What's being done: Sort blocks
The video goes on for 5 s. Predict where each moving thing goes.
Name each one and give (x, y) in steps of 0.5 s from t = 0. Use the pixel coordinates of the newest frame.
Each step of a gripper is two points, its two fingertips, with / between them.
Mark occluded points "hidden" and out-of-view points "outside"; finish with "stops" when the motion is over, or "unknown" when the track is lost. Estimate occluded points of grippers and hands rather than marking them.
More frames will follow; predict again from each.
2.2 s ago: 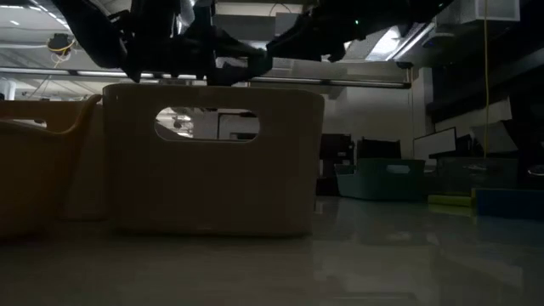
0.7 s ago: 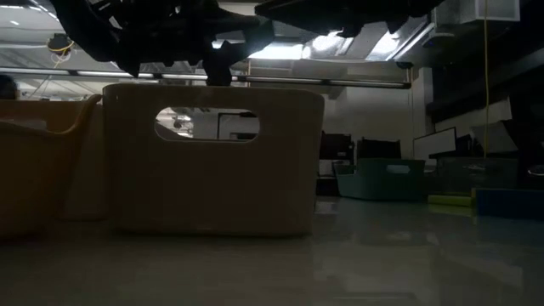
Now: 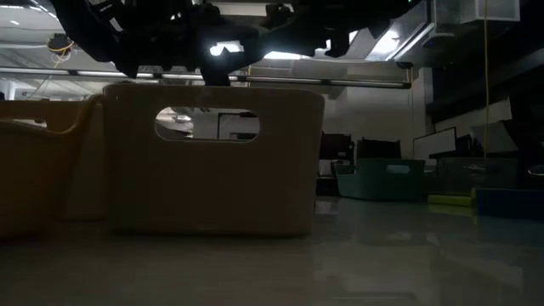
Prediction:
green block: (253, 48) (256, 50) (269, 73) (334, 141) hidden hidden hidden hidden hidden hidden hidden
robot's left gripper: (261, 55)/(257, 38) (262, 58)/(257, 36) (263, 75)/(261, 50) (257, 93)/(258, 73) (251, 111)/(256, 96) (249, 114)/(257, 101) (238, 131)/(249, 120) (236, 135)/(246, 124) (230, 144)/(241, 134) stops
robot's right gripper: (251, 34)/(241, 32) (253, 40)/(245, 38) (262, 79)/(257, 73) (330, 132)/(326, 125) (356, 151)/(356, 146) (351, 150)/(354, 145) (293, 106)/(302, 113) (282, 130)/(292, 134) (276, 168)/(287, 171) (276, 180)/(287, 184) (276, 190)/(286, 192)

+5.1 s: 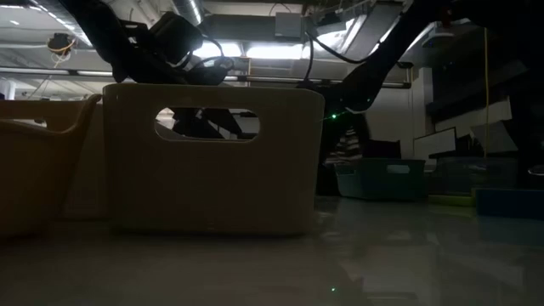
flat yellow block: hidden hidden hidden hidden (336, 90) (350, 72) (349, 97) (348, 104) (401, 126) (445, 144) hidden
robot's left gripper: (230, 145)/(240, 134) (217, 157)/(224, 141) (218, 154)/(223, 138) (220, 156)/(226, 144) (223, 153)/(229, 142) (223, 153)/(228, 141) (229, 147)/(235, 136) (228, 149)/(234, 138) (228, 149)/(235, 138) (230, 143)/(240, 134) (233, 134)/(241, 129)
robot's right gripper: (277, 190)/(286, 192) (278, 190)/(285, 192) (274, 170)/(279, 172) (296, 141)/(300, 145) (338, 70)/(341, 84) (363, 53)/(360, 69) (362, 83)/(357, 91) (359, 94)/(355, 99) (437, 107)/(438, 108) (458, 142)/(460, 140) (453, 150)/(456, 147)

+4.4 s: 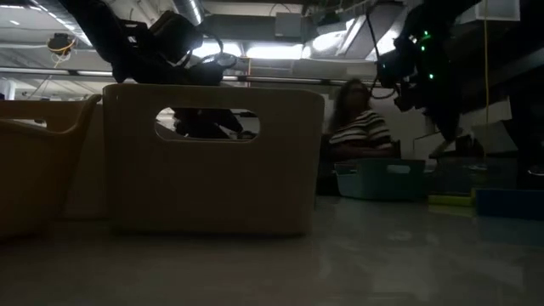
robot's left gripper: (232, 143)/(241, 133) (227, 142)/(236, 136) (251, 111)/(253, 111) (248, 165)/(247, 169) (234, 177)/(231, 180) (214, 190)/(208, 193) (211, 197)/(207, 199) (219, 163)/(219, 164) (194, 62)/(188, 48) outside outside
robot's right gripper: (454, 137)/(457, 136) (455, 149)/(458, 147) (452, 150)/(456, 147) (449, 150)/(454, 148) (447, 150)/(452, 149) (446, 150)/(451, 149) (436, 145)/(442, 146) (398, 131)/(405, 138) (342, 109)/(345, 117) (285, 114)/(293, 123) (260, 160)/(275, 165)

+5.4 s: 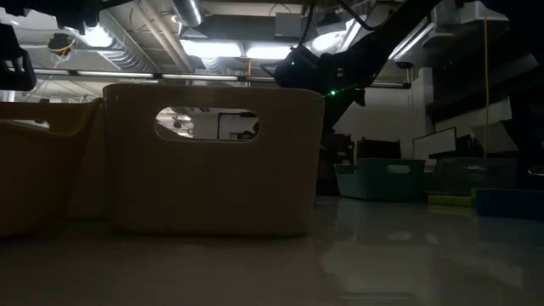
robot's left gripper: outside outside outside outside (124, 13)/outside (173, 54)/(175, 36) (171, 62)/(177, 49) (171, 59)/(176, 45) (188, 66)/(193, 52) (191, 65)/(193, 61) (183, 70)/(184, 67)
robot's right gripper: (263, 171)/(280, 175) (261, 172)/(278, 177) (255, 187)/(274, 190) (266, 196)/(274, 196) (257, 167)/(266, 168) (238, 127)/(245, 129) (196, 75)/(202, 78) (186, 51)/(193, 51) (182, 44)/(189, 45) (183, 49)/(189, 49) (189, 61)/(201, 60)

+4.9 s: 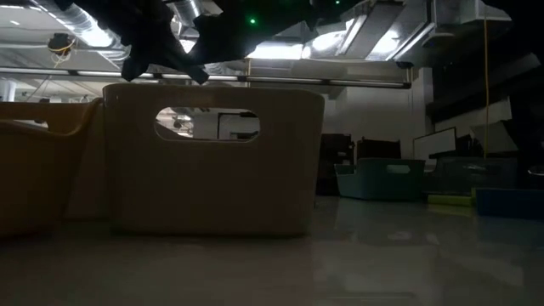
green block: hidden hidden hidden hidden hidden hidden hidden (317, 195) (324, 179) (336, 157) (348, 136)
robot's left gripper: (188, 69)/(189, 65) (82, 53)/(82, 46) outside outside outside outside outside outside outside (125, 45)/(126, 27) (164, 72)/(171, 65)
robot's right gripper: (187, 56)/(198, 55) (242, 126)/(246, 120) (294, 159)/(293, 154) (313, 162)/(304, 161) (319, 179)/(310, 178) (318, 181)/(297, 177) (328, 198)/(303, 194) (332, 204)/(311, 201) (341, 179)/(328, 180) (353, 154)/(340, 154) (366, 129)/(361, 129)

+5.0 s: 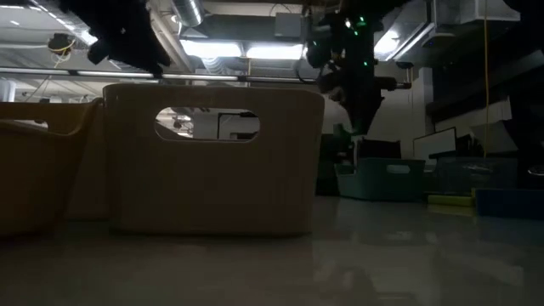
red block: hidden hidden hidden hidden hidden hidden (174, 139) (188, 123) (212, 95) (231, 69) (233, 58)
robot's left gripper: (164, 72)/(171, 65) (161, 105)/(168, 104) (158, 137)/(164, 137) (145, 171)/(149, 172) (138, 189)/(141, 191) (141, 194)/(143, 195) (173, 169)/(176, 166) (185, 129)/(185, 119) (221, 103)/(217, 91) (236, 74)/(230, 61) (241, 63)/(234, 50)
robot's right gripper: (366, 129)/(361, 129) (380, 136)/(380, 137) (374, 136)/(376, 137) (370, 136)/(374, 137) (369, 136)/(373, 137) (354, 122)/(354, 132) (315, 104)/(308, 114) (281, 79)/(265, 83) (248, 47)/(236, 48) (246, 47)/(235, 46) (247, 45)/(241, 46)

